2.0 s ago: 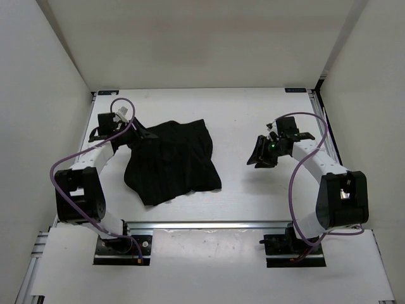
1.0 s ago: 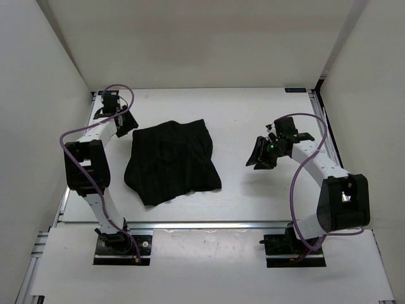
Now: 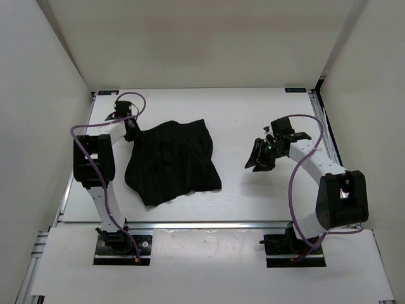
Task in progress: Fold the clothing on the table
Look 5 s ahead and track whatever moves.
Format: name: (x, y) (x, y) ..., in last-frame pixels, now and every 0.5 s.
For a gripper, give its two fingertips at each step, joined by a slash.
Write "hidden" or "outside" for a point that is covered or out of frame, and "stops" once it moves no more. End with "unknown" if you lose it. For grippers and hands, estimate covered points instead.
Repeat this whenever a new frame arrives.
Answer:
black pleated skirt: (172, 161) (185, 151) (202, 139) (197, 149) (202, 153) (210, 161) (204, 152) (194, 148) (195, 147) (198, 146) (199, 146)
robot's left gripper: (139, 138)/(139, 138) (171, 111)/(171, 111) (176, 103)/(176, 103) (173, 145)/(173, 145) (217, 135)/(217, 135) (208, 123)/(208, 123) (168, 153)/(168, 153) (153, 152)/(153, 152) (157, 144)/(157, 144) stops
robot's right gripper: (246, 167)/(253, 170) (247, 164)/(254, 167) (249, 163)/(256, 166) (243, 167)/(249, 169) (243, 170)/(249, 172) (266, 162)/(272, 166) (250, 166)/(260, 170) (232, 166)/(243, 166) (220, 183)/(231, 174) (205, 181)/(214, 167) (193, 181)/(200, 167)

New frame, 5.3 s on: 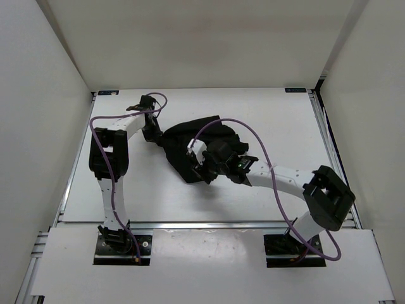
black pleated skirt: (199, 146) (200, 137) (203, 125) (205, 120) (201, 135) (207, 133) (217, 122) (216, 135) (203, 156) (215, 154) (218, 144)
robot's left gripper: (159, 142)/(159, 142) (164, 142)/(164, 142) (174, 87)/(174, 87) (171, 104)/(171, 104) (157, 89)/(157, 89) (161, 100)/(161, 100) (178, 75)/(178, 75) (180, 135)/(180, 135) (166, 106)/(166, 106) (182, 116)/(182, 116) (182, 103)/(182, 103)
robot's right gripper: (198, 175)/(203, 166) (219, 147)/(219, 147) (244, 106)/(244, 106) (250, 107)/(250, 107) (262, 125)/(262, 125) (258, 114)/(258, 114) (275, 74)/(275, 74) (262, 158)/(262, 158) (271, 138)/(271, 138) (265, 129)/(265, 129) (263, 117)/(263, 117)

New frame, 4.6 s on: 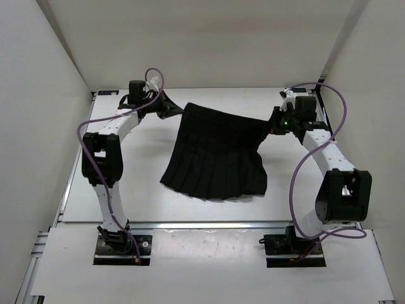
black pleated skirt: (218, 153) (218, 143) (216, 145) (215, 147) (210, 148) (211, 145) (211, 149) (212, 158) (214, 180) (215, 185) (215, 185)
robot's left gripper: (183, 111)/(183, 111) (181, 103)/(181, 103) (181, 108)/(181, 108) (179, 112)/(179, 112) (173, 112)/(173, 112) (172, 108)/(172, 108) (169, 116)/(169, 116) (168, 127)/(168, 127) (170, 166)/(170, 166) (163, 171)/(164, 171) (180, 162)/(180, 162)
robot's right gripper: (264, 128)/(264, 128) (263, 117)/(263, 117) (262, 122)/(262, 122) (260, 115)/(260, 115) (254, 114)/(254, 114) (252, 116)/(252, 116) (249, 120)/(249, 120) (253, 132)/(253, 132) (252, 170)/(254, 170) (256, 172)/(258, 172) (239, 165)/(240, 165)

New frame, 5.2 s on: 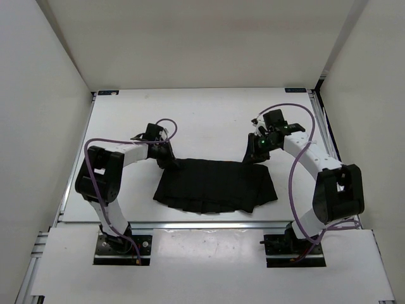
black pleated skirt: (215, 185) (200, 178) (195, 176) (198, 175) (211, 173) (220, 173) (221, 171) (218, 168) (204, 164) (196, 165) (190, 165)
robot's left gripper: (179, 166)/(179, 166) (161, 157)/(161, 157) (160, 157)/(160, 157) (161, 157)/(161, 157) (166, 148)/(171, 146) (164, 169)/(169, 169) (168, 174)/(168, 174) (173, 177)/(173, 177) (173, 177)/(173, 177) (170, 178)/(170, 178) (166, 177)/(166, 177)
robot's right gripper: (243, 163)/(245, 163) (258, 171)/(269, 176) (239, 170)/(250, 174) (229, 173)/(229, 173) (253, 169)/(253, 169) (262, 168)/(262, 168) (263, 165)/(263, 165) (246, 145)/(246, 145) (204, 146)/(204, 146) (187, 145)/(187, 145) (183, 140)/(186, 152)

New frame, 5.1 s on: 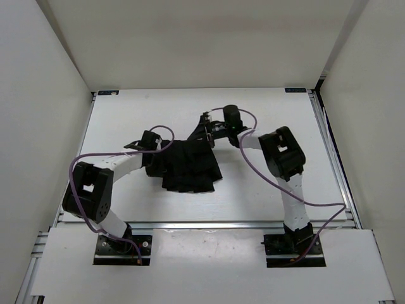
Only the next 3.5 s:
robot's left gripper: (164, 175)/(164, 175) (151, 139)/(154, 138) (164, 169)/(166, 168) (164, 175)/(165, 174) (167, 162)/(170, 160) (164, 163)/(167, 161) (146, 161)/(151, 159) (138, 181)/(146, 177)
robot's right gripper: (187, 139)/(190, 150) (198, 137)/(198, 137) (202, 159)/(202, 159) (206, 158)/(206, 158) (193, 171)/(193, 171) (207, 179)/(207, 179) (239, 152)/(249, 158) (248, 168)/(258, 177)

